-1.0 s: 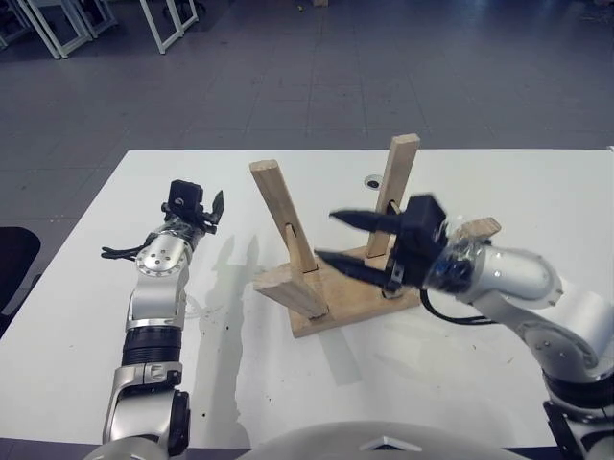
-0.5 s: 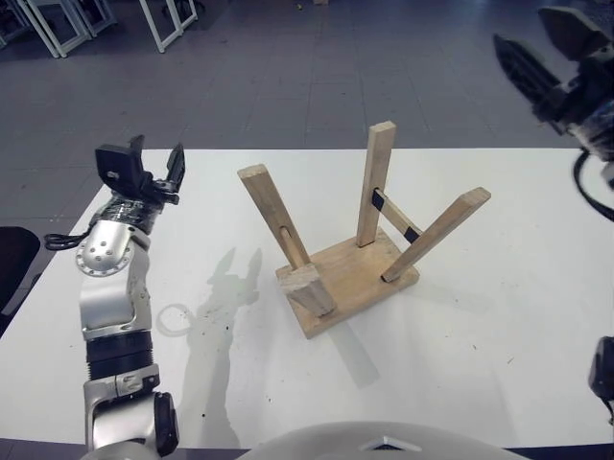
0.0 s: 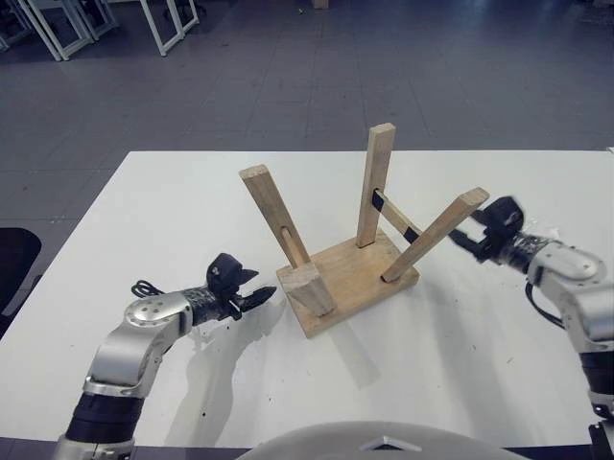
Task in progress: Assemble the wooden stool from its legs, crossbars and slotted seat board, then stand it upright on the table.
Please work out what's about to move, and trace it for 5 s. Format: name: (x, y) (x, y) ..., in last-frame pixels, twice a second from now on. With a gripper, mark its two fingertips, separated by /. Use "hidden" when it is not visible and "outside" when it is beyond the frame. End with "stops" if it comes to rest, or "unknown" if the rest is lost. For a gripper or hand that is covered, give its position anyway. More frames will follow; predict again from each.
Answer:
wooden stool: (351, 245) (350, 242) (349, 240) (350, 238) (350, 237) (351, 236) (365, 226) (358, 245) (350, 256) stops
left gripper: (259, 272)/(276, 287) (263, 260)/(279, 275) (268, 247)/(282, 262) (278, 254)/(290, 271) (288, 261)/(298, 280) (295, 265)/(302, 286) (294, 241)/(300, 249) (298, 245)/(300, 231) (290, 242)/(285, 222) (241, 271)/(247, 272) (270, 298)/(279, 322)
right gripper: (461, 208)/(443, 228) (444, 231)/(430, 253) (426, 255)/(416, 277) (416, 259)/(408, 280) (407, 264)/(399, 283) (402, 265)/(395, 284) (431, 245)/(428, 255) (413, 239)/(410, 226) (417, 245)/(419, 235) (449, 271)/(453, 266) (435, 280)/(431, 304)

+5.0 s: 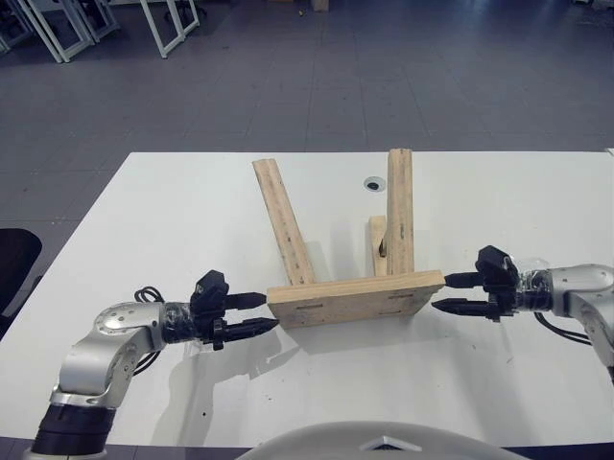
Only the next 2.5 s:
wooden stool: (348, 258) (350, 259) (357, 187) (363, 154) (369, 148) (372, 144)
left gripper: (270, 298)/(279, 322) (286, 298)/(296, 317) (283, 188)/(287, 182) (282, 130)/(280, 110) (281, 108)/(275, 78) (281, 95)/(272, 59)
right gripper: (435, 280)/(431, 304) (418, 283)/(407, 307) (434, 185)/(430, 181) (441, 143)/(444, 118) (442, 137)/(451, 98) (442, 133)/(456, 86)

